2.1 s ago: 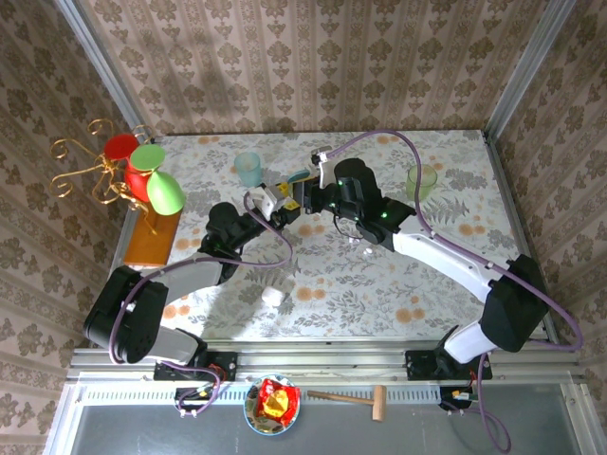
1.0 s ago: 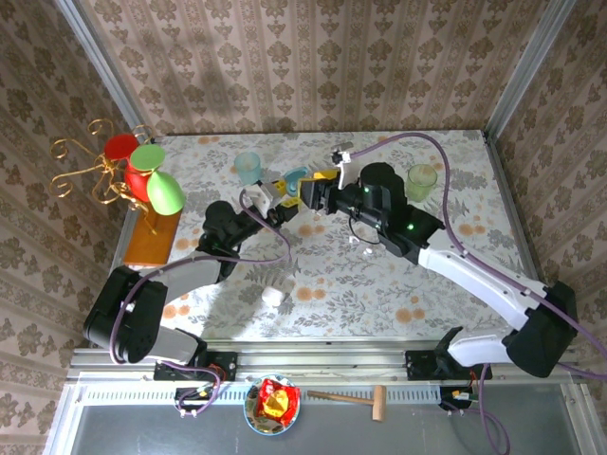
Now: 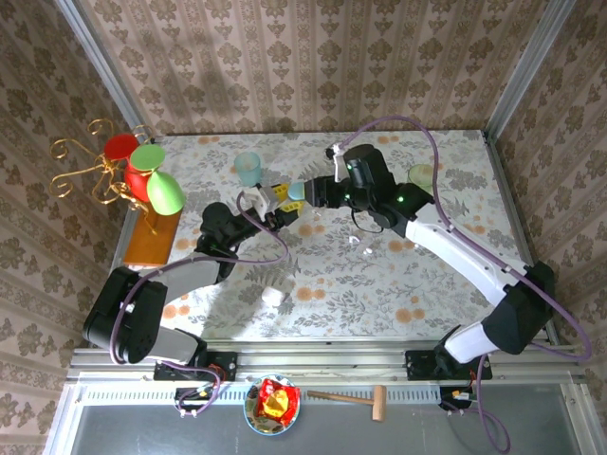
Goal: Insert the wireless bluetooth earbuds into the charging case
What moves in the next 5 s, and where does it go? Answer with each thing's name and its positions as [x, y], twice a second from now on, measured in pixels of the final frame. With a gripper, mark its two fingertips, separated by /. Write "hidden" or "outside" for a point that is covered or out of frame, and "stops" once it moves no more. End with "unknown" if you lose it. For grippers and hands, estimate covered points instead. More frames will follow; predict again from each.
blue charging case: [299, 191] [300, 185] [301, 185] [321, 189] [341, 192] [359, 196] [367, 197] stops
white charging case: [273, 297] [273, 297] [273, 297] [273, 297] [273, 297] [273, 297] [273, 297] [273, 297] [273, 297] [274, 296] [287, 279]
robot's left gripper: [296, 190]/[302, 199] [296, 185]/[302, 194] [297, 184]/[304, 194] [287, 176]/[309, 207] [298, 199]/[317, 231] [295, 202]/[314, 233] [281, 200]/[305, 226] [255, 198]/[285, 211] [246, 200]/[278, 206] [244, 202]/[276, 208] [255, 195]/[285, 202]
robot's right gripper: [307, 188]/[325, 184] [306, 177]/[318, 186] [305, 184]/[307, 188] [319, 183]/[321, 187] [355, 193]/[359, 197] [363, 192]/[369, 196] [369, 195]/[392, 205] [311, 273]/[331, 254] [280, 308]/[292, 282] [276, 298]/[280, 287] [293, 284]/[296, 273]

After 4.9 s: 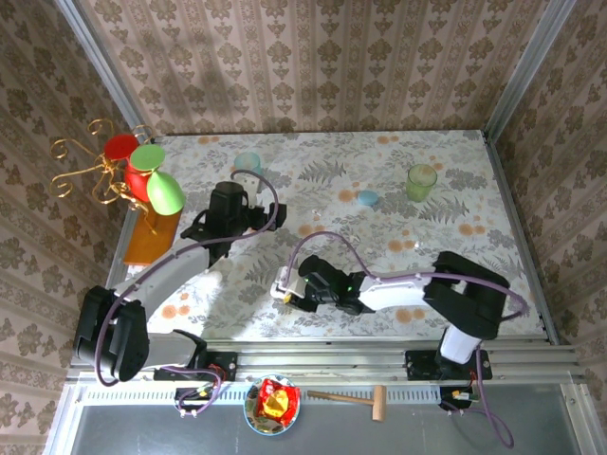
white charging case: [280, 291] [314, 228] [313, 226] [312, 224] [311, 224] [314, 223] [312, 224] [305, 212] [301, 209] [302, 213] [302, 215]
robot's left gripper: [249, 199]/[281, 206] [270, 193]/[293, 200] [304, 221]/[312, 225] [310, 218]/[312, 219] [308, 224]/[309, 227] [311, 227]/[311, 231] [309, 232]/[309, 237] [298, 214]/[299, 218] [296, 212]/[297, 216] [297, 218]/[299, 222] [297, 220]/[299, 224]
robot's right gripper: [288, 295]/[291, 284] [320, 239]/[326, 228] [319, 223]/[324, 210] [317, 226]/[322, 213] [314, 234]/[329, 200] [317, 228]/[331, 200] [321, 220]/[338, 194] [342, 204]/[366, 183] [353, 215]/[378, 214] [353, 228]/[368, 226] [347, 238]/[358, 236]

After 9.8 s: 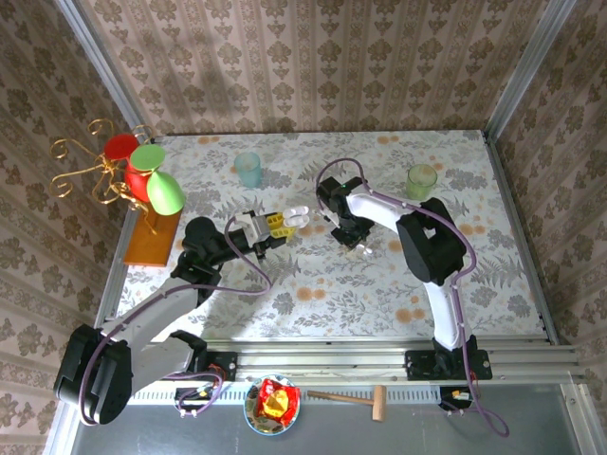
white charging case: [296, 216] [297, 210] [298, 204] [299, 202] [296, 200] [294, 198] [293, 197] [291, 195] [287, 192] [283, 190] [283, 196]
white earbud: [360, 246] [333, 223] [306, 200] hidden hidden hidden [287, 200] [287, 198] [283, 196] [280, 194] [279, 200]
robot's left gripper: [292, 221]/[294, 225] [290, 214]/[292, 218] [295, 210]/[297, 213] [297, 207]/[299, 211] [297, 206]/[299, 209] [293, 202]/[296, 205] [291, 200]/[294, 203] [291, 200]/[294, 203] [291, 200]/[294, 203] [281, 196]/[283, 200] [278, 201]/[280, 204]
robot's right gripper: [354, 244]/[359, 240] [339, 215]/[344, 211] [309, 200]/[313, 197] [293, 202]/[296, 198] [289, 200]/[292, 197] [288, 202]/[292, 198] [294, 197]/[304, 188] [292, 198]/[304, 189] [295, 196]/[309, 187] [310, 185]/[332, 177] [320, 204]/[338, 202]

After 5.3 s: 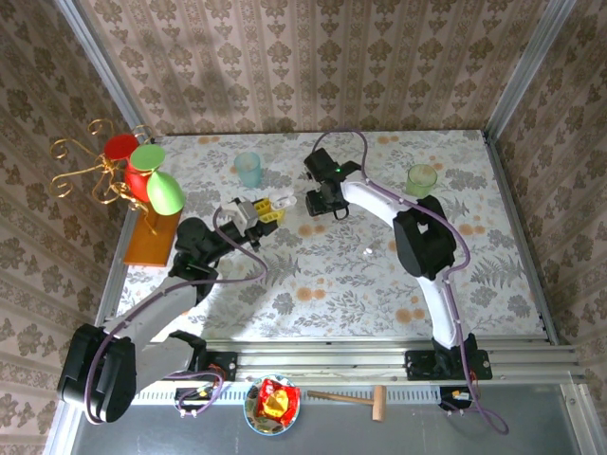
white earbud: [316, 214] [316, 214] hidden hidden hidden hidden [294, 198] stops
robot's right gripper: [316, 208]/[330, 205] [310, 210]/[320, 206] [311, 213]/[321, 209] [313, 210]/[319, 208] [320, 215]/[326, 212] [313, 192]/[319, 190] [292, 199]/[295, 195] [291, 203]/[294, 198] [292, 203]/[296, 197] [292, 200]/[302, 189] [297, 194]/[309, 187]

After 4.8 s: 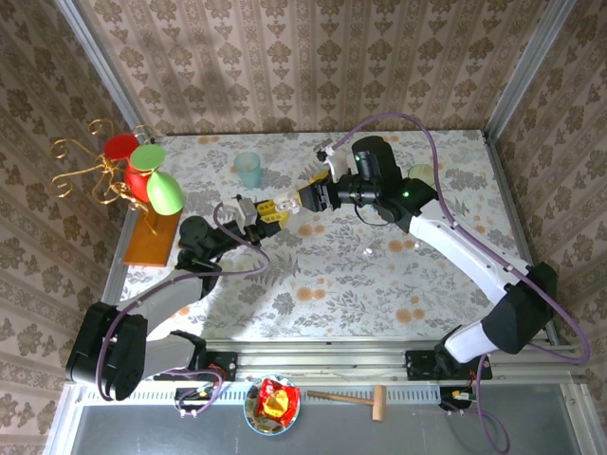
robot's right gripper: [297, 193]/[309, 184] [296, 199]/[309, 190] [301, 191]/[315, 181] [290, 205]/[302, 194] [296, 205]/[308, 194] [294, 201]/[308, 189] [293, 201]/[300, 195] [292, 203]/[296, 199] [295, 209]/[296, 205] [295, 215]/[299, 201] [300, 199]/[313, 180]

